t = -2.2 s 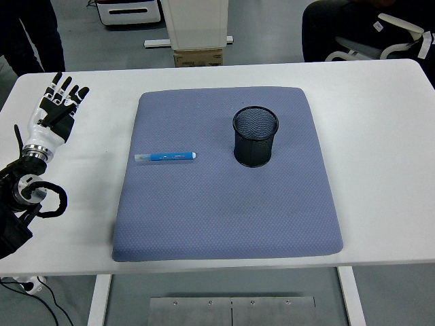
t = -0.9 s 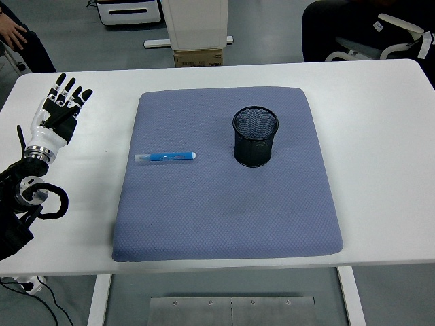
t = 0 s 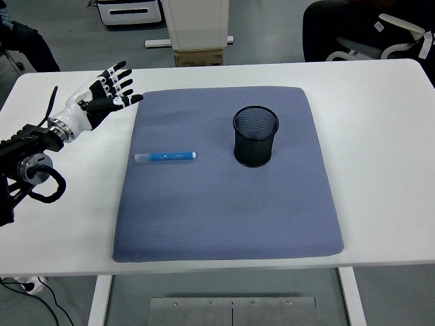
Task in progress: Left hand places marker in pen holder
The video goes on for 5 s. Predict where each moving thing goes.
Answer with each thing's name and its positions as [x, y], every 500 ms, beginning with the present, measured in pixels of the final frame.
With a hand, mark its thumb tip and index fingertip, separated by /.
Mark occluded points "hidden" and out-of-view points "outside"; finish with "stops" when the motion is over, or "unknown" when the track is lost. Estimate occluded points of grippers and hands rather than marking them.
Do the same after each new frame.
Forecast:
black and white robot hand: [142, 97]/[125, 62] [141, 107]/[127, 66] [121, 92]/[102, 58] [82, 73]/[55, 53] [85, 66]/[62, 38] [137, 80]/[126, 31] [167, 144]/[185, 90] [161, 166]/[194, 119] [150, 176]/[190, 134] stops

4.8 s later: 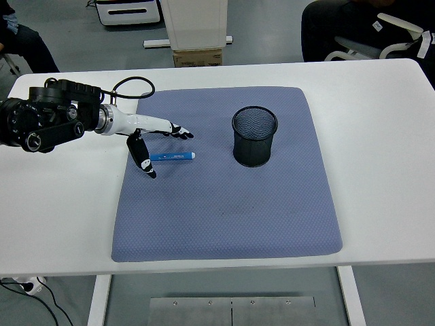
black and white robot hand: [155, 177]/[193, 137] [151, 176]/[185, 141] [157, 171]/[181, 153] [161, 167]/[177, 158] [163, 165]/[176, 160] [164, 164]/[175, 161] [164, 163]/[175, 160] [165, 164]/[176, 160] [163, 166]/[177, 164] [164, 165]/[175, 163] [165, 156]/[176, 155]

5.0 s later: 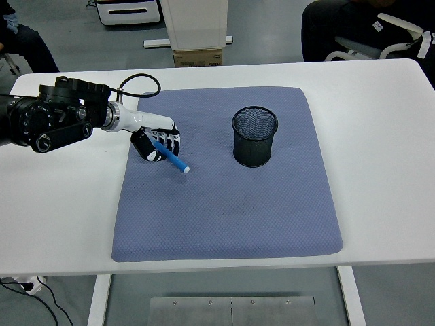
blue marker: [167, 152] [170, 132] [179, 108] [209, 92] [246, 90] [276, 92] [288, 100] [288, 103] [280, 111] [256, 131] [256, 131]
black and white robot hand: [165, 157]/[175, 156] [170, 138]/[181, 136] [179, 114]/[191, 112] [207, 99]/[220, 95] [246, 97]/[259, 92] [275, 98]/[289, 90] [287, 105]/[300, 95] [288, 108]/[299, 98] [285, 111]/[293, 89] [267, 103]/[267, 49] [196, 80]/[183, 35]

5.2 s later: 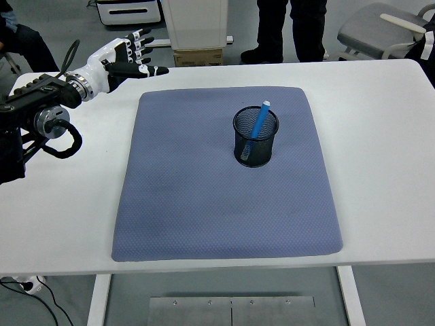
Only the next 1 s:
black and white robot hand: [168, 71]/[150, 30] [103, 69]/[77, 42] [78, 93]/[49, 72]

